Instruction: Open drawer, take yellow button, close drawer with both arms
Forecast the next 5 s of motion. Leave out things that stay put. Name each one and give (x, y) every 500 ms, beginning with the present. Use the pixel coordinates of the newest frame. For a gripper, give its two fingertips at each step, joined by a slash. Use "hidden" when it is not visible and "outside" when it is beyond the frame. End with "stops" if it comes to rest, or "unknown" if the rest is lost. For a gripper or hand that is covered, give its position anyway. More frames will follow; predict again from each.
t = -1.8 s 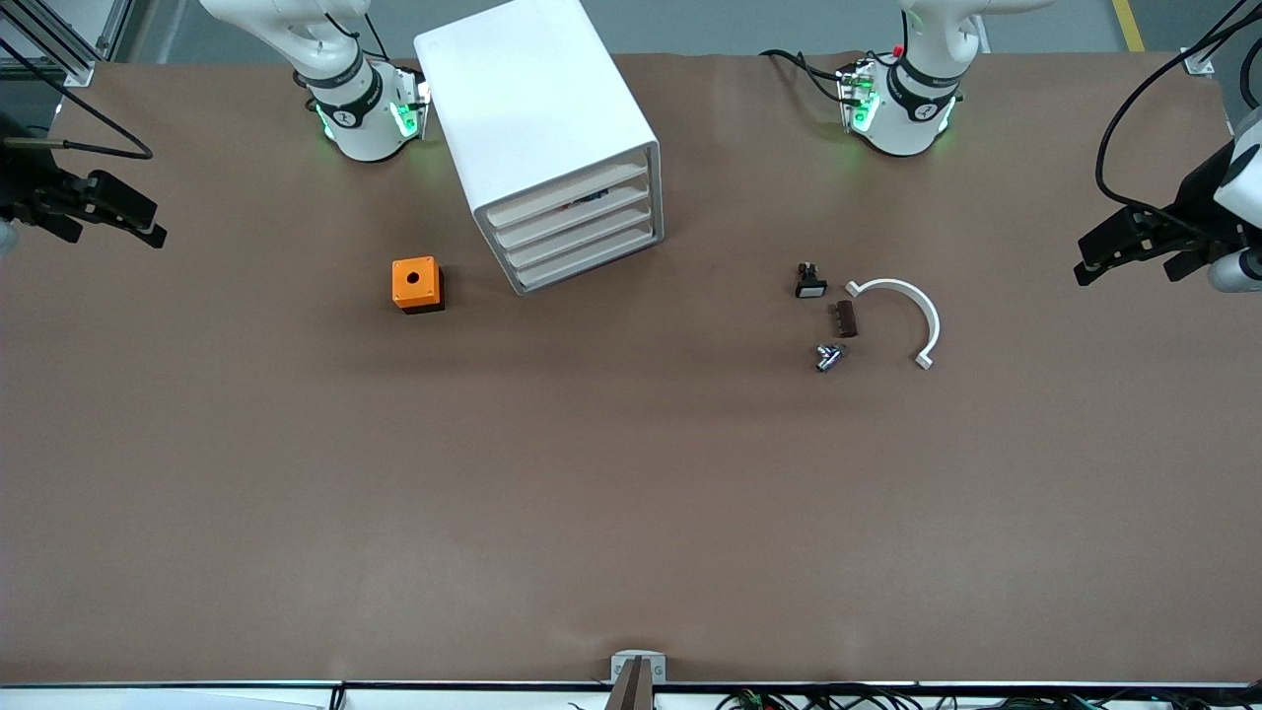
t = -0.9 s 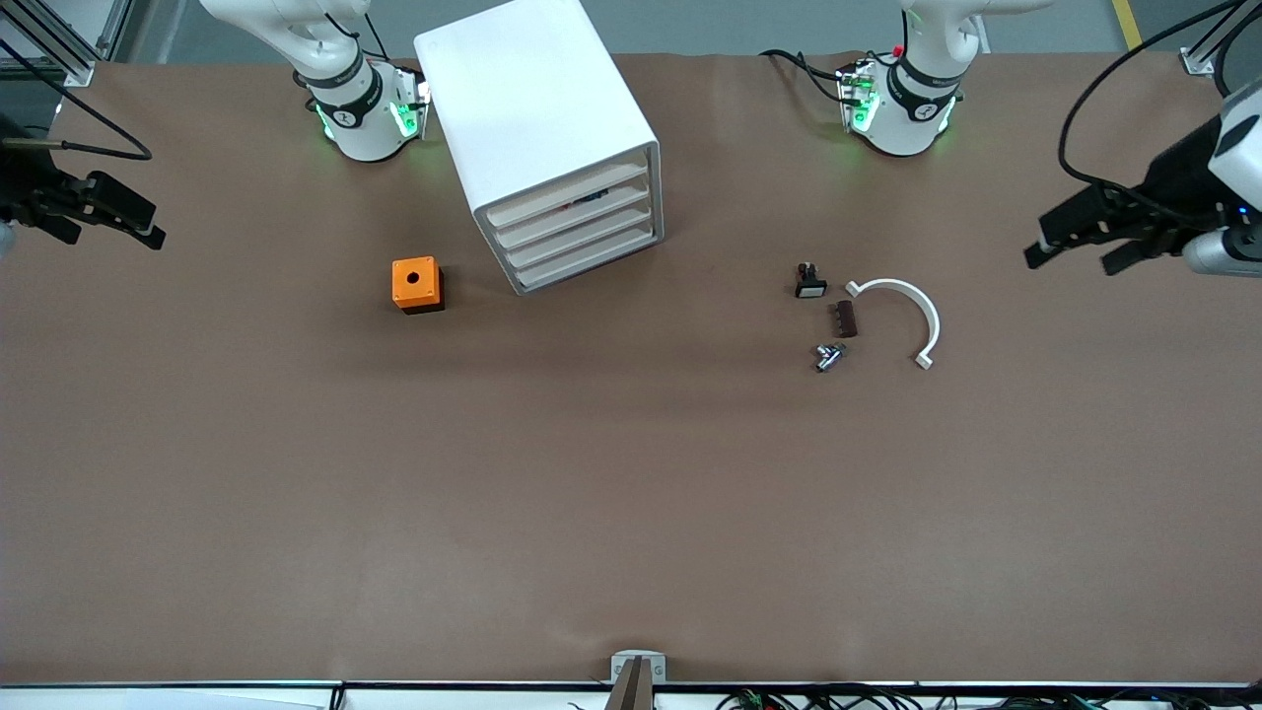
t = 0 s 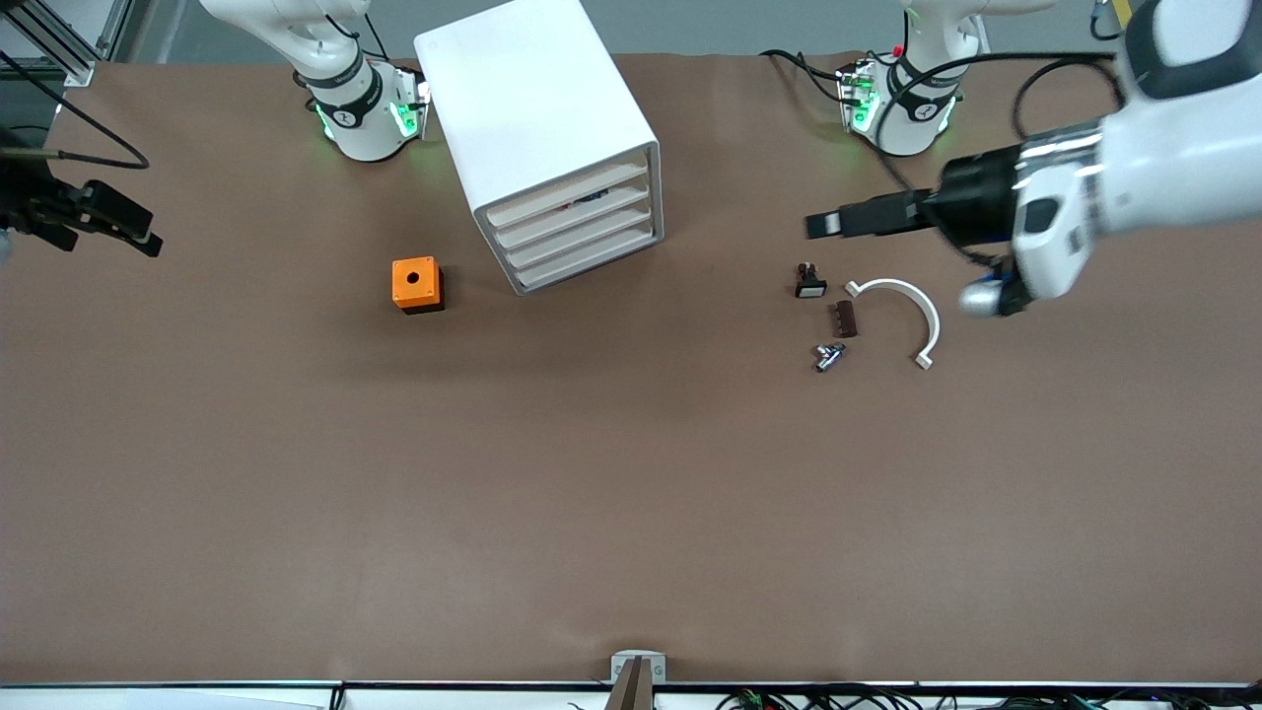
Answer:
robot's left gripper: (805, 231)/(845, 223) (700, 282)/(743, 242) (665, 301)/(698, 243) (657, 286)/(673, 228) (650, 261)/(654, 211) (632, 226)/(630, 191) (622, 210)/(621, 190) (619, 193)/(618, 173) (611, 174)/(610, 158) (610, 167)/(610, 162) (618, 180)/(618, 176)
robot's right gripper: (78, 245)/(156, 250) (134, 307)/(204, 313) (165, 308)/(232, 325) (210, 300)/(275, 323) (231, 295)/(292, 323) (235, 294)/(296, 323) (235, 294)/(296, 323) (235, 293)/(297, 322) (241, 292)/(302, 321) (330, 269)/(390, 302) (440, 226)/(494, 263)

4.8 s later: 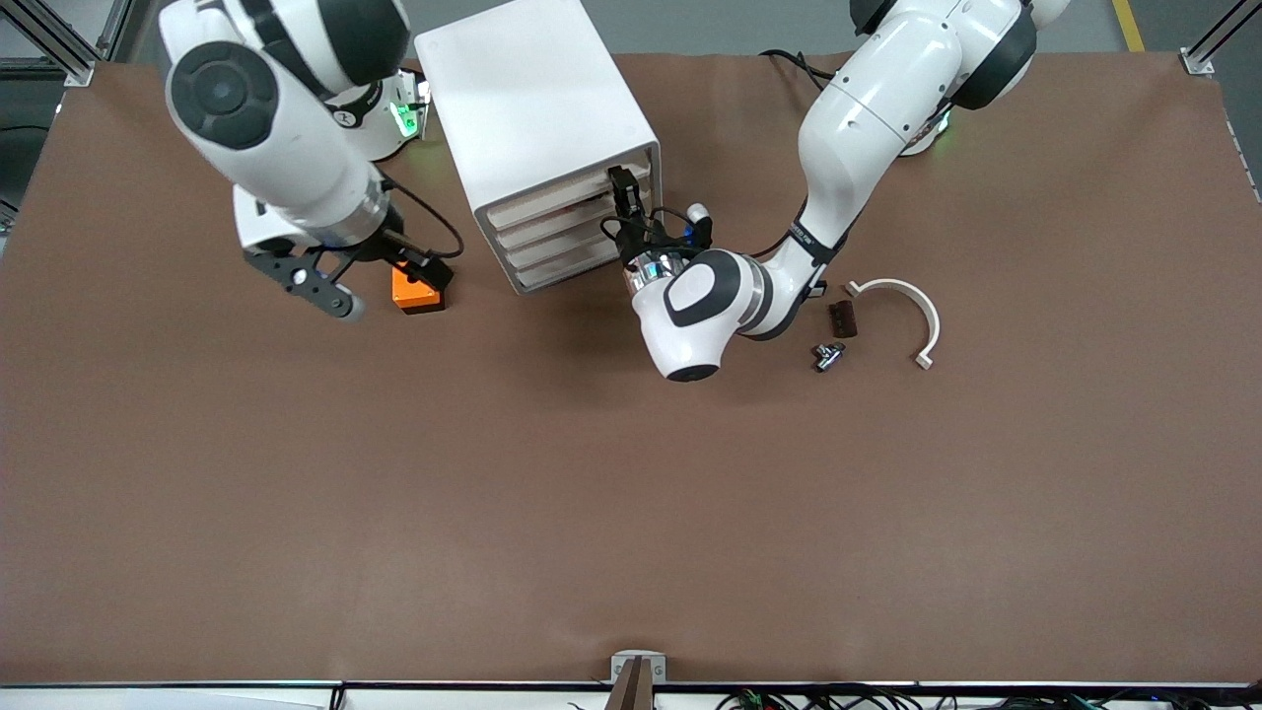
white cabinet drawer: (548, 138) (563, 171) (579, 205) (582, 218) stops
yellow button with black and blue body: hidden hidden hidden (603, 237) (603, 237) (602, 238) (564, 262) (366, 362) (226, 448) (231, 473) (245, 485)
robot's left gripper: (612, 169)/(611, 165) (628, 199)/(627, 194) (649, 232)/(648, 227) (665, 250)/(665, 244) (673, 281)/(681, 250) (683, 328)/(713, 276) (693, 357)/(730, 306) (687, 376)/(731, 334) (665, 373)/(714, 338) (632, 350)/(685, 320) (607, 322)/(659, 294)
robot's right gripper: (380, 246)/(438, 281) (483, 210)/(534, 248) (534, 197)/(580, 237) (590, 196)/(632, 236) (602, 207)/(636, 244) (625, 226)/(639, 240) (584, 236)/(601, 250) (349, 349)/(372, 357) (225, 430)/(246, 433) (228, 460)/(248, 462) (241, 475)/(260, 476)

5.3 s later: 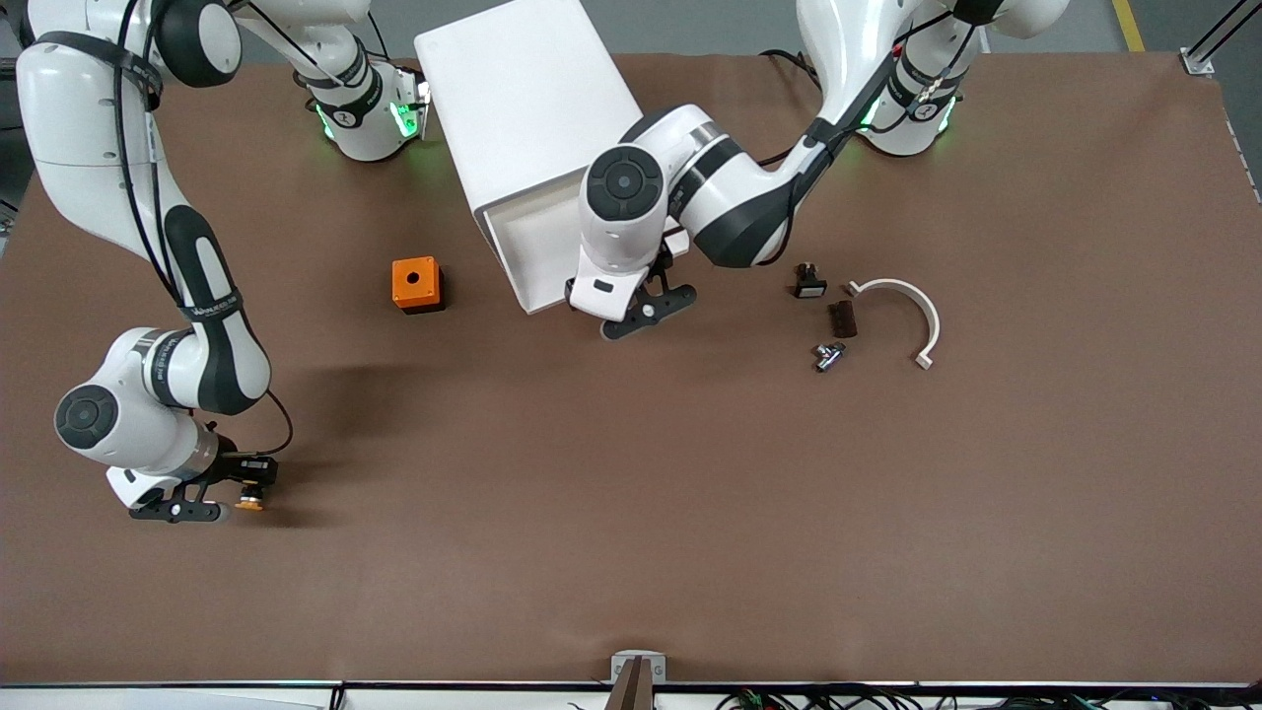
white cabinet drawer: (582, 219) (570, 196) (558, 170) (550, 146) stops
robot's left gripper: (590, 302)/(643, 277) (575, 280)/(627, 256) (560, 258)/(612, 234) (547, 236)/(597, 211) (540, 225)/(588, 199) (539, 233)/(588, 206) (592, 273)/(647, 242) (787, 222)/(857, 200) (948, 210)/(1022, 197) (1015, 222)/(1086, 214) (1046, 255)/(1120, 245)
robot's right gripper: (241, 477)/(267, 478) (215, 464)/(270, 465) (179, 393)/(244, 394) (137, 327)/(208, 330) (114, 313)/(188, 317) (77, 310)/(155, 317) (66, 287)/(144, 294) (54, 266)/(132, 272) (59, 253)/(136, 259) (54, 242)/(133, 247) (52, 253)/(133, 252)

